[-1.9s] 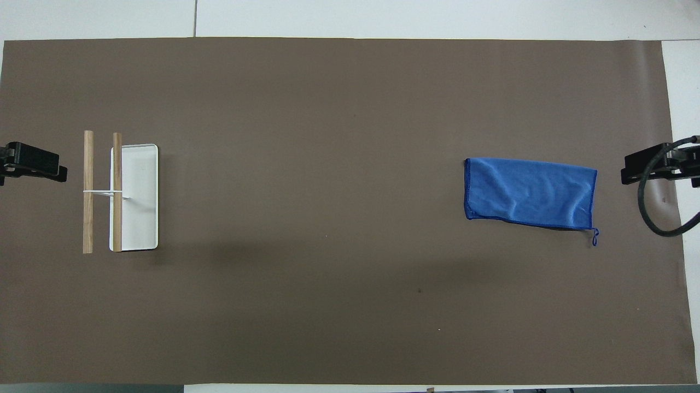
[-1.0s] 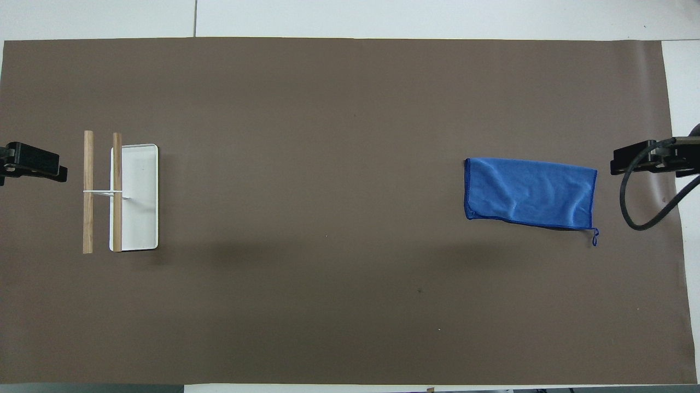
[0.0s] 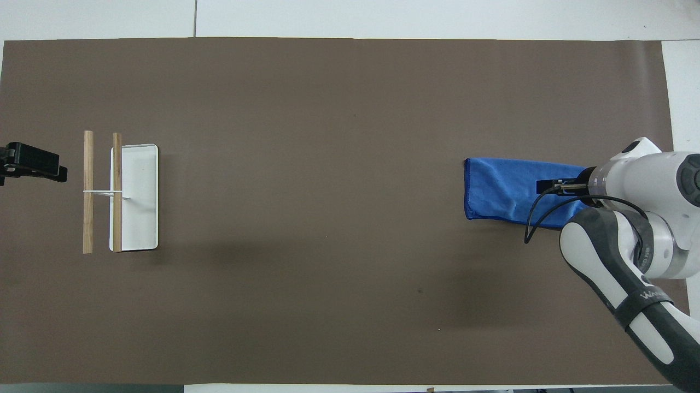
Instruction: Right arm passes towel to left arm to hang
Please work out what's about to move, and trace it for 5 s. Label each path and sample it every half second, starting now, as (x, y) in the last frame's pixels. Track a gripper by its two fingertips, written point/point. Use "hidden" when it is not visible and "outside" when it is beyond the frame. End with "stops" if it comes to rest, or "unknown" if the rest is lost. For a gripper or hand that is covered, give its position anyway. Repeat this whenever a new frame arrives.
blue towel: (530, 193) (530, 193) (530, 193) (524, 186) (515, 160) (439, 142) (352, 146) (282, 152) (264, 160) (256, 162) (252, 161)
robot's left gripper: (61, 174)/(2, 179) (61, 174)/(2, 179) (61, 174)/(2, 179) (61, 174)/(2, 179) (61, 174)/(2, 179) (61, 174)/(2, 179) (74, 183)/(15, 188) (160, 157)/(118, 192) (218, 150)/(200, 198) (237, 143)/(236, 192) (249, 147)/(250, 175)
robot's right gripper: (580, 189)/(540, 188) (573, 194)/(534, 195) (566, 199)/(531, 199) (547, 191)/(542, 192) (532, 163)/(529, 163) (450, 141)/(447, 140) (369, 130)/(367, 126) (286, 142)/(285, 138) (275, 145)/(275, 141) (271, 145)/(271, 141) (264, 149)/(263, 145)

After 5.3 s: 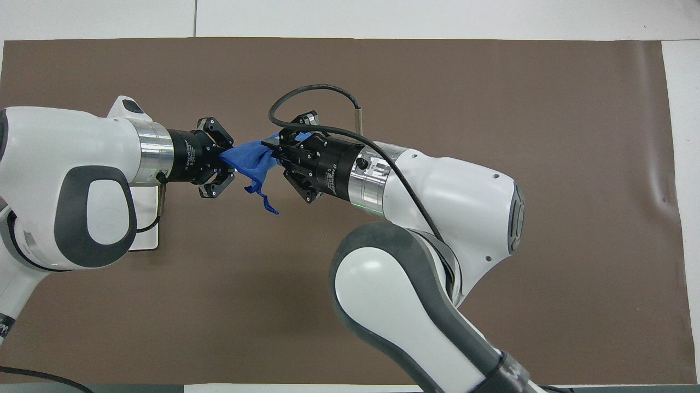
blue towel: (253, 159) (250, 150) (213, 146) (176, 150) (117, 149) (96, 157) (92, 164) (99, 167) (106, 167) (112, 166) (113, 166)
robot's left gripper: (247, 154)/(247, 161) (231, 143)/(232, 145) (191, 132)/(191, 134) (150, 139)/(149, 141) (83, 137)/(83, 139) (37, 148)/(38, 150) (27, 170)/(28, 171) (45, 186)/(46, 187) (46, 181)/(51, 198) (29, 136)/(34, 184) (105, 138)/(72, 173)
robot's right gripper: (265, 148)/(265, 144) (274, 146)/(272, 135) (388, 134)/(362, 98) (503, 137)/(460, 125) (606, 156)/(550, 148) (684, 179)/(618, 166) (675, 175)/(611, 168) stops

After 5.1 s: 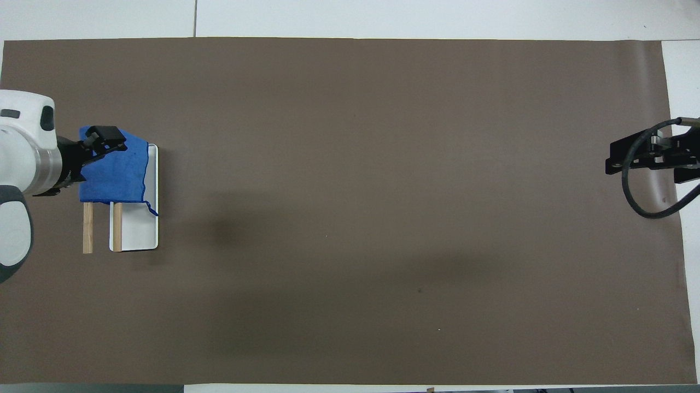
robot's left gripper: (115, 142)/(79, 174) (126, 156)/(74, 171) (95, 169)/(39, 177) (82, 179)/(27, 184) (61, 176)/(1, 180) (57, 178)/outside (50, 170)/outside (53, 167)/outside (55, 169)/outside (59, 173)/outside (60, 176)/outside

